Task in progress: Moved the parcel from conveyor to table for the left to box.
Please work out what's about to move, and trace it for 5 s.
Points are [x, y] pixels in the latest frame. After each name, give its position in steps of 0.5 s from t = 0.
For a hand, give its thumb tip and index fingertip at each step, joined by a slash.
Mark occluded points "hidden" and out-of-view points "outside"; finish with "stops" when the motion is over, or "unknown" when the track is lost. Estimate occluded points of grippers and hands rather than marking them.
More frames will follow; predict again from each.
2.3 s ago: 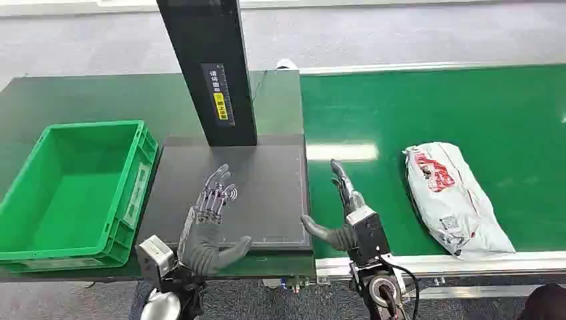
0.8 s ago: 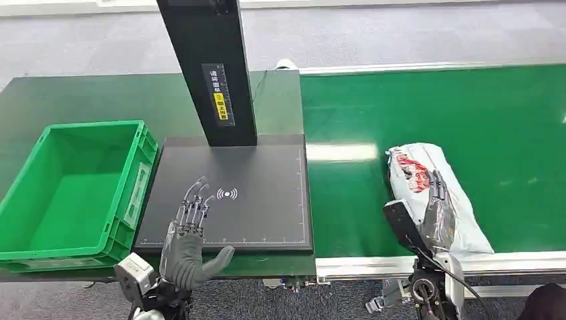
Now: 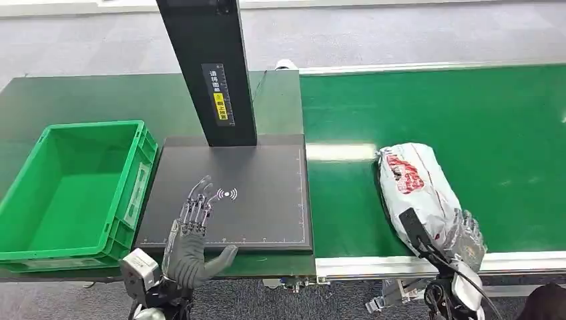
white parcel with red print: [421, 200] [411, 199] [402, 199] [402, 181] [402, 164] [385, 152] [344, 151] [298, 166] [249, 192] [229, 203] [228, 205]
left robot hand: [235, 248]/[210, 177] [239, 244]/[214, 175] [242, 240]/[218, 173] [234, 243]/[207, 176] [226, 246]/[196, 179] [221, 247]/[191, 179] [222, 246]/[192, 176] [230, 244]/[203, 173] [243, 240]/[221, 169] stops
right robot hand: [419, 233]/[458, 210] [411, 235]/[439, 213] [402, 237]/[419, 216] [406, 223]/[424, 201] [409, 208]/[428, 187] [401, 201]/[417, 176] [377, 204]/[383, 170] [339, 214]/[336, 180] [293, 229]/[282, 201] [272, 235]/[256, 200] [267, 236]/[249, 184]

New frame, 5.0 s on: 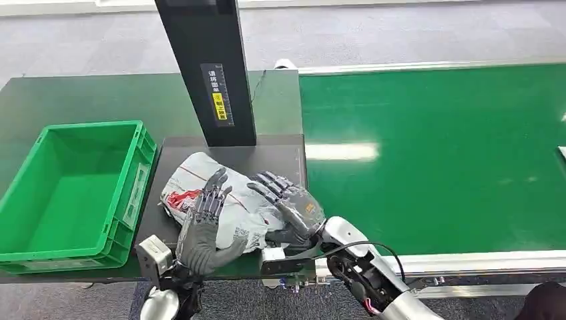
white parcel with red print: [228, 205] [231, 207] [233, 208] [233, 208] [231, 207] [221, 208] [209, 211] [183, 197] [140, 176] [93, 159] [75, 161]
white parcel with red print: [565, 194] [565, 195] [565, 195] [565, 195] [565, 196] [565, 196] [565, 196] [565, 196] [564, 197] [562, 197] [555, 196]
left robot hand: [244, 239]/[225, 169] [243, 243]/[220, 175] [242, 241]/[214, 176] [237, 219]/[242, 159] [238, 213]/[254, 165] [234, 201]/[238, 179] [226, 194]/[222, 186] [201, 185]/[196, 173] [155, 165]/[150, 152] [102, 141]/[94, 130] [71, 140]/[50, 139]
right robot hand: [267, 236]/[249, 184] [287, 236]/[287, 176] [309, 233]/[326, 168] [316, 225]/[335, 161] [314, 217]/[334, 154] [315, 216]/[334, 154] [315, 219]/[335, 158] [317, 222]/[339, 160] [320, 226]/[343, 164] [324, 232]/[348, 171] [328, 233]/[352, 172]

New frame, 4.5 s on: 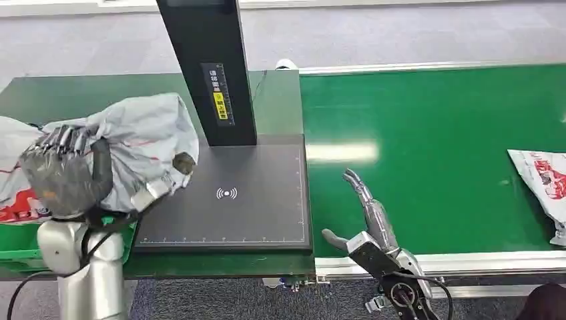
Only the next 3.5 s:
white parcel with red print: [93, 159] [75, 161] [40, 172] [58, 166] [88, 183] stops
white parcel with red print: [562, 197] [555, 196] [549, 200] [544, 200] [537, 198] [531, 197] [526, 198] [521, 198]
left robot hand: [102, 141]/[94, 130] [71, 140]/[50, 139] [42, 177]/[21, 171] [48, 168]/[28, 168] [48, 150]/[2, 180] outside outside [184, 195]/[127, 155]
right robot hand: [324, 232]/[348, 171] [328, 233]/[352, 172] [317, 225]/[339, 163] [312, 224]/[332, 162] [311, 227]/[331, 165] [310, 229]/[329, 168] [302, 218]/[321, 157] [294, 207]/[312, 146]

